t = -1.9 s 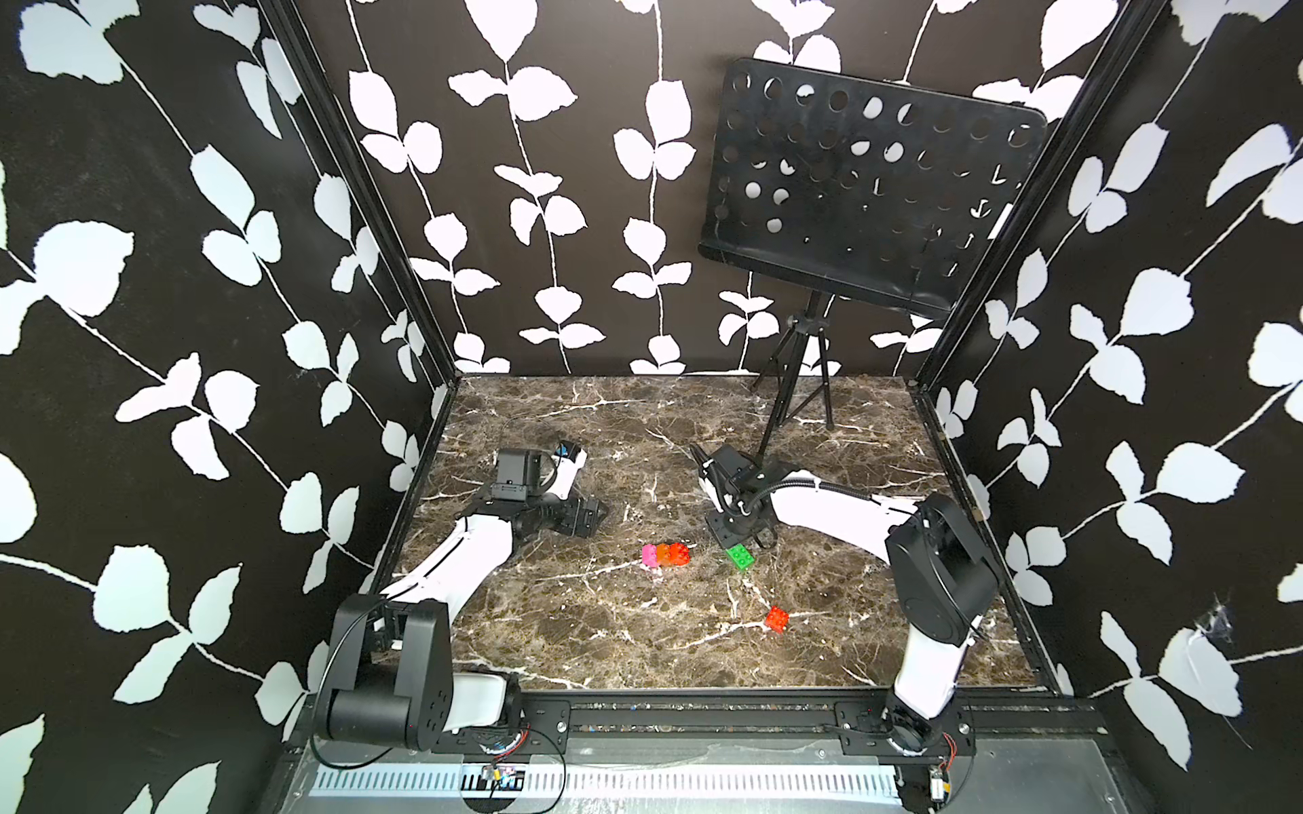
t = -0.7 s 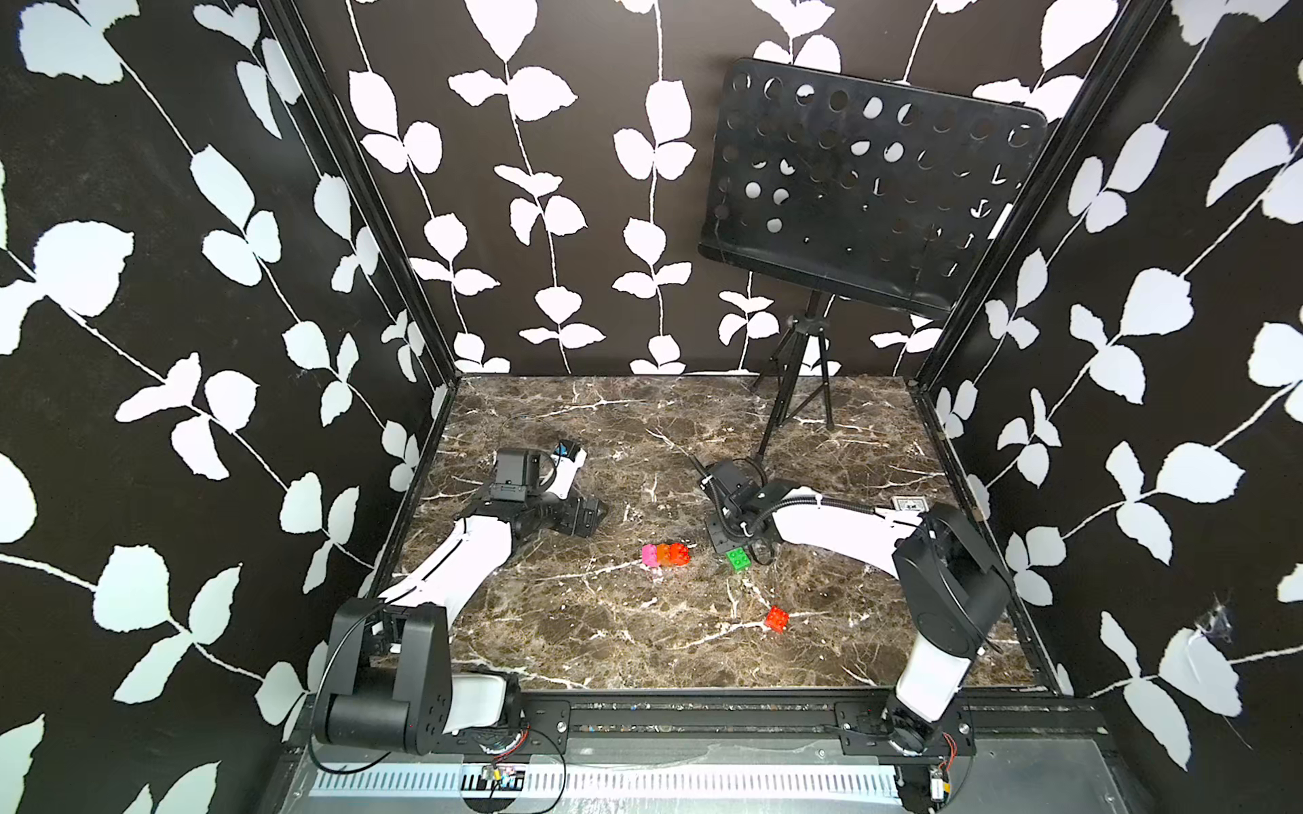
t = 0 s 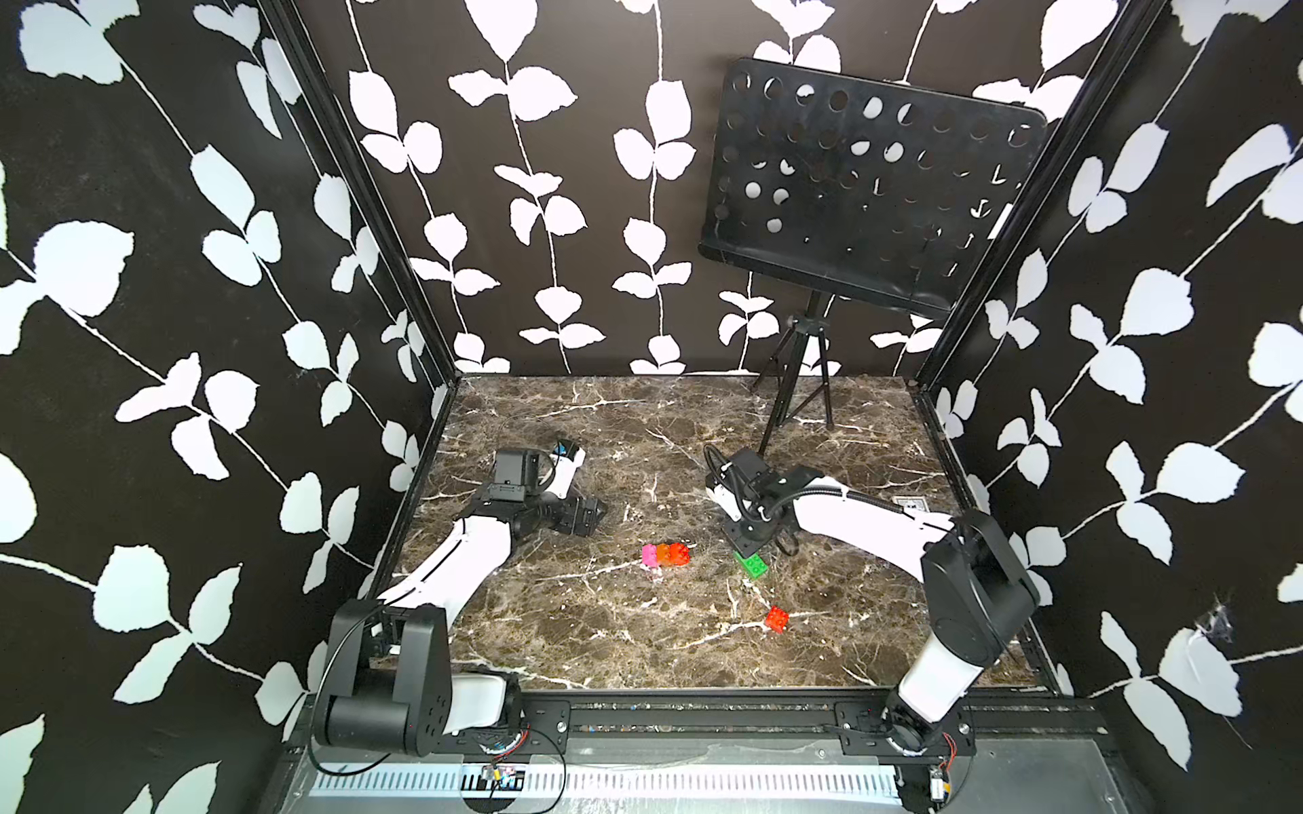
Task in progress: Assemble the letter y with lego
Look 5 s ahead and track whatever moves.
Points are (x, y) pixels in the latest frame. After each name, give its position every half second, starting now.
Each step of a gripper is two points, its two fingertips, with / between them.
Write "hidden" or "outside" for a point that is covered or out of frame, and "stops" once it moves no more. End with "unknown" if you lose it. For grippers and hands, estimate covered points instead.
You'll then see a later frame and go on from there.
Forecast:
robot's right gripper: (734, 543)/(745, 534) (731, 535)/(740, 525) (738, 547)/(749, 540) (734, 543)/(745, 536) (735, 542)/(746, 535) (732, 542)/(744, 535) (738, 551)/(756, 541) (754, 560)/(780, 549) (749, 580)/(776, 570) (751, 573)/(765, 565) (748, 558)/(759, 544)

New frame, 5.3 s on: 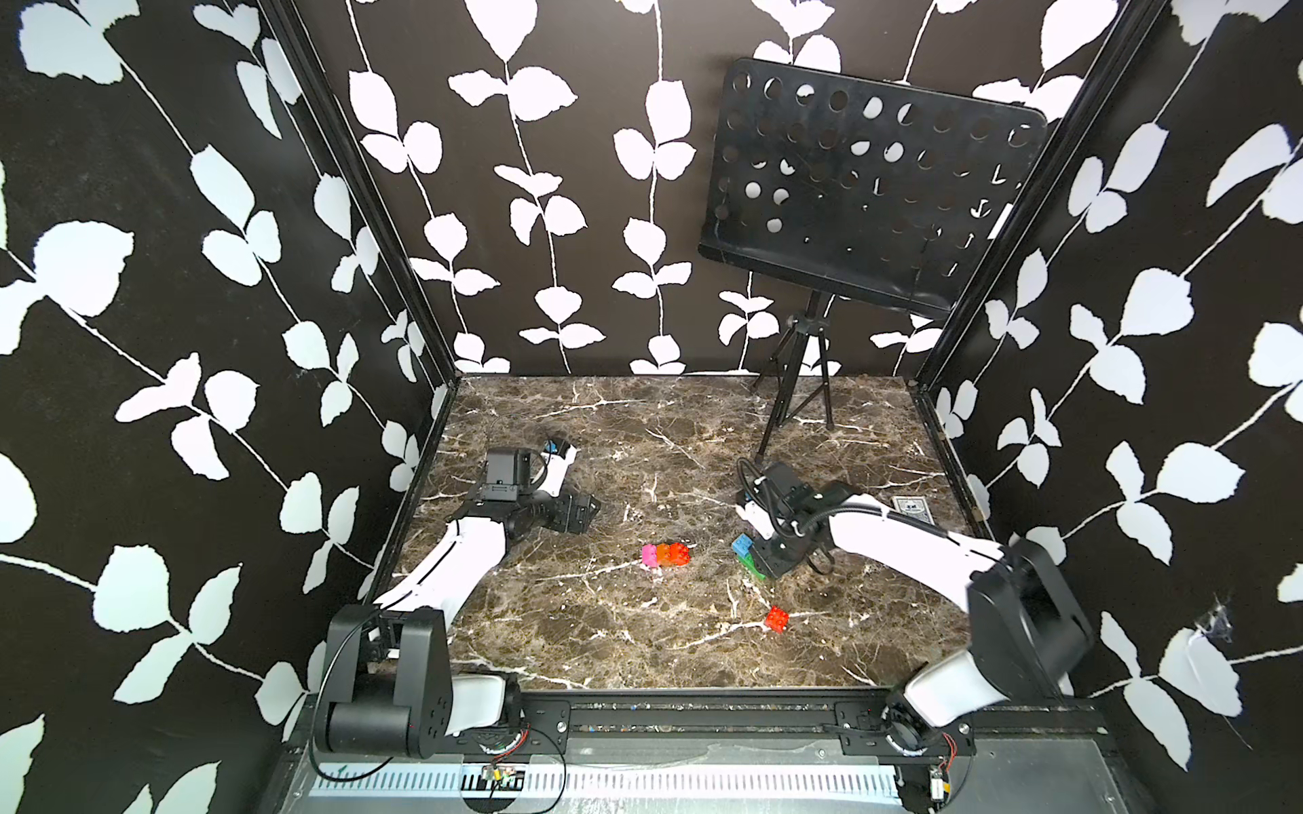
small red lego brick: (776, 617) (776, 617) hidden hidden hidden hidden hidden hidden (770, 566) stops
robot's right gripper: (758, 568)/(777, 554) (763, 609)/(792, 597) (761, 621)/(781, 612) (764, 626)/(783, 618) (771, 620)/(784, 613) (772, 572)/(784, 564) (766, 576)/(775, 565) (768, 574)/(777, 564) (768, 575)/(777, 564) (768, 574)/(777, 562) (760, 548)/(782, 527)

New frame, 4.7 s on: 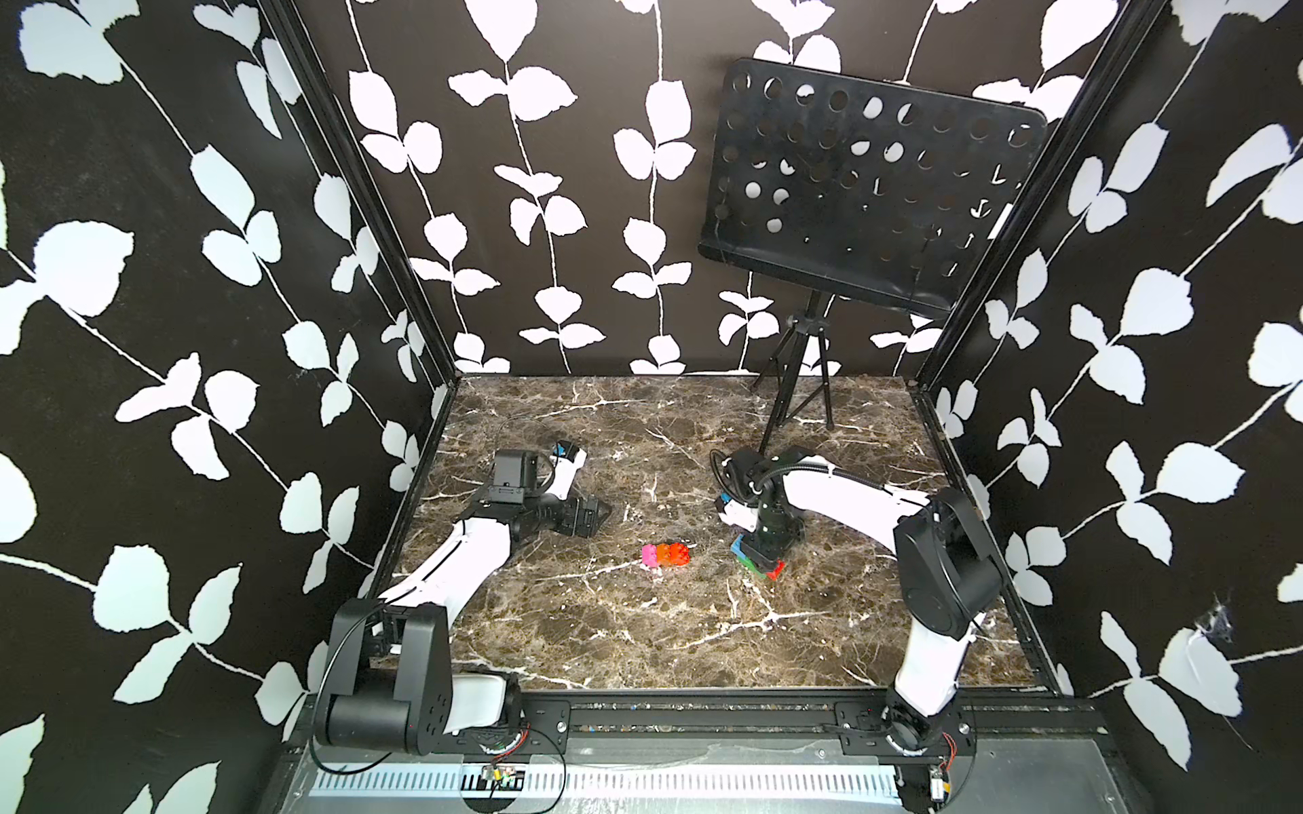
robot's left gripper: (576, 498)/(611, 509) (601, 505)/(628, 509) (634, 564)/(656, 564) (629, 559)/(652, 557) stops
robot's right gripper: (762, 571)/(778, 550) (744, 531)/(771, 517) (724, 528)/(749, 526) (719, 526)/(742, 525) (716, 533)/(740, 533) (712, 539)/(737, 539) (690, 531)/(715, 533) (675, 539)/(701, 546) (660, 540)/(685, 549) (650, 527)/(672, 537) (647, 524)/(669, 535)

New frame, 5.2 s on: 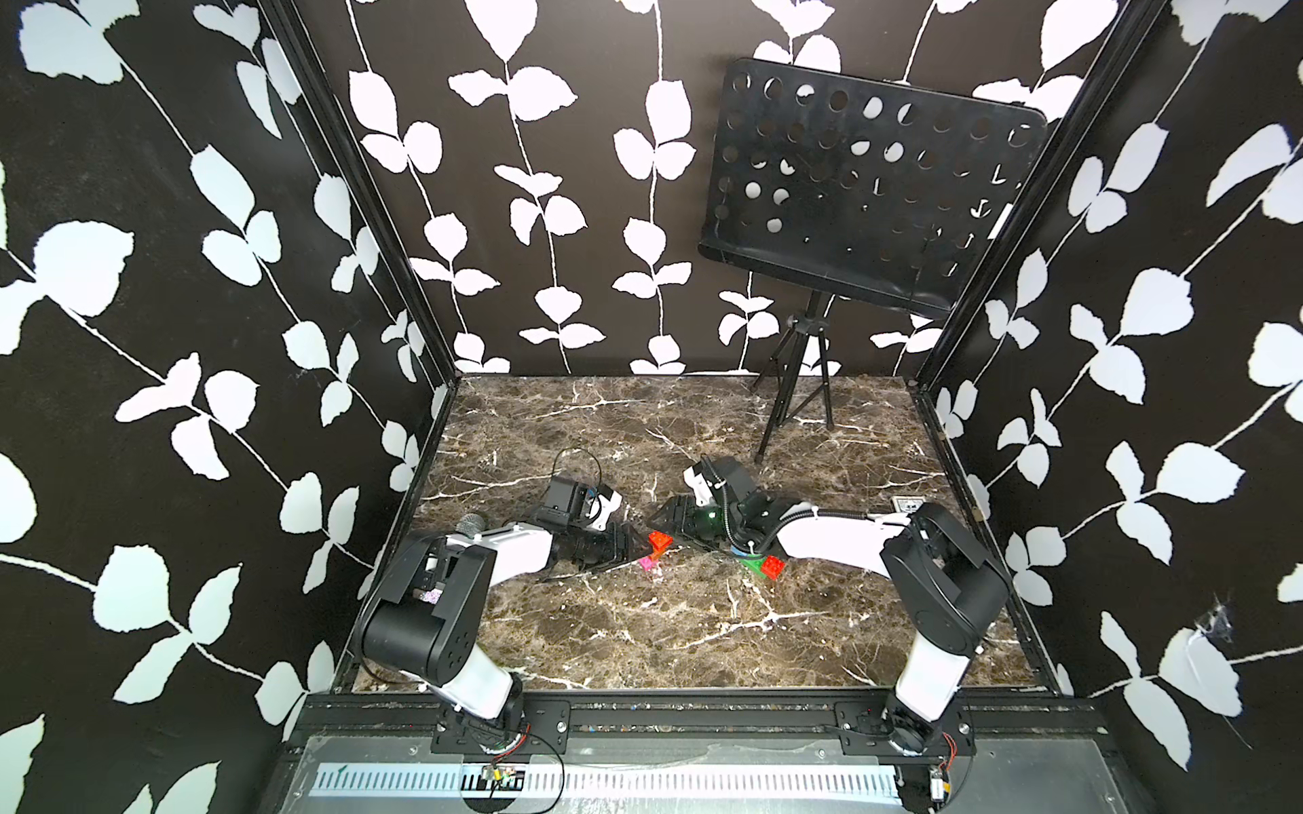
robot's left gripper: (632, 558)/(652, 551) (631, 560)/(648, 554) (629, 559)/(647, 555) (624, 556)/(645, 551) (629, 576)/(644, 571) (635, 580)/(649, 578) (631, 567)/(642, 566) (627, 563)/(639, 562) (620, 562)/(638, 561) (623, 559)/(640, 551) (627, 557)/(643, 548)

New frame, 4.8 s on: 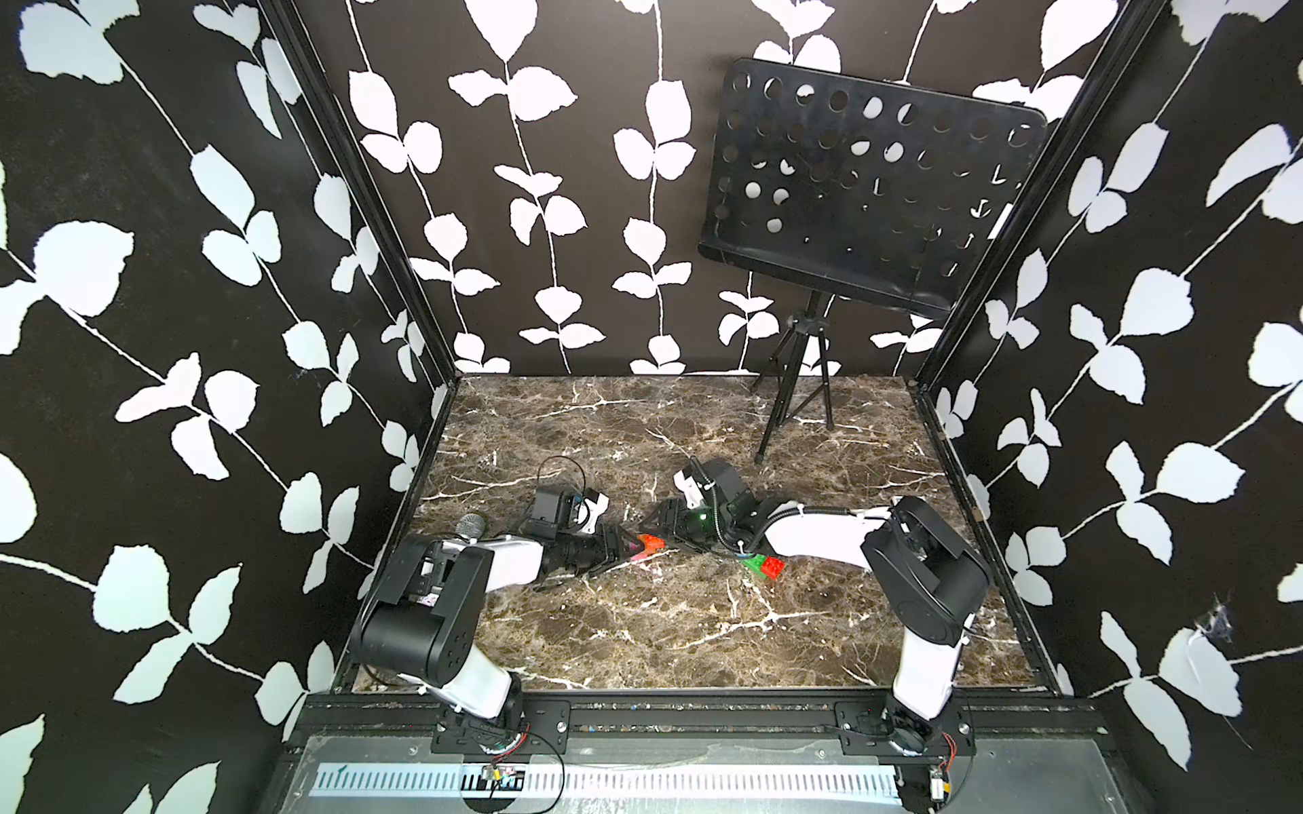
green lego brick: (751, 562) (751, 562) (751, 562) (751, 562) (751, 562) (751, 562) (751, 562) (752, 561) (755, 560) hidden (702, 531)
blue lego brick: (743, 547) (743, 547) (743, 547) (743, 547) (743, 547) hidden hidden hidden hidden (708, 503) (689, 516)
small red lego brick: (772, 568) (772, 568) (772, 568) (772, 568) (772, 568) (772, 568) (772, 568) (772, 567) (773, 566) (753, 533) (727, 530)
pink, red and orange lego assembly: (645, 545) (645, 547) (645, 547) (649, 544) (663, 547) (664, 547) (664, 547) (665, 547) (670, 546) stops
robot's left gripper: (628, 558)/(644, 549) (627, 554)/(643, 544) (628, 553)/(641, 546) (631, 552)/(643, 546) (647, 553)/(658, 548) (647, 553)/(659, 548) (647, 553)/(659, 548) (649, 552)/(660, 548) (652, 551)/(663, 547) (659, 550)/(671, 546) (663, 549)/(673, 546)
robot's right gripper: (639, 528)/(660, 538) (639, 528)/(660, 538) (640, 529)/(660, 539) (673, 520)/(696, 525) (745, 537)/(771, 528) (748, 563)/(769, 547) (747, 563)/(765, 548) (748, 568)/(763, 555) (752, 567)/(762, 558) (731, 525)/(739, 513) (701, 538)/(704, 524)

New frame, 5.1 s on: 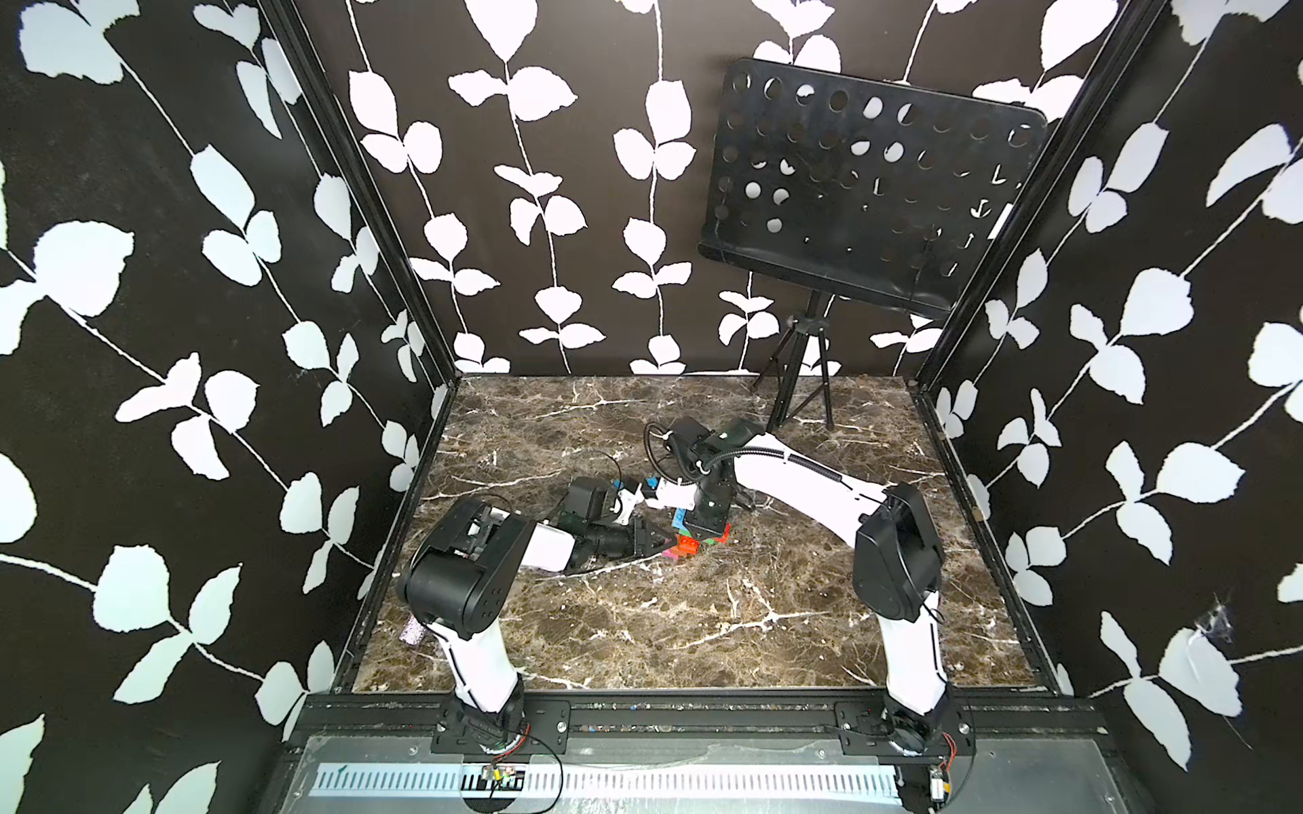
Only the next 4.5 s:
blue lego brick: (682, 521) (681, 524) (679, 528) (678, 531) (676, 529) (676, 529) (674, 529) (674, 527) (681, 515) (700, 499)
pink, red and orange lego assembly: (680, 547) (680, 547) (680, 547) (680, 547) (680, 547) (680, 547) (680, 547) (680, 546) (685, 534) (690, 519)
robot's left gripper: (663, 549)/(674, 546) (664, 549)/(675, 546) (665, 548)/(676, 546) (665, 549)/(676, 546) (665, 548)/(676, 546) (665, 548)/(676, 546) (665, 548)/(676, 546) (662, 546)/(677, 542) (641, 534)/(659, 527) (639, 464)/(656, 484)

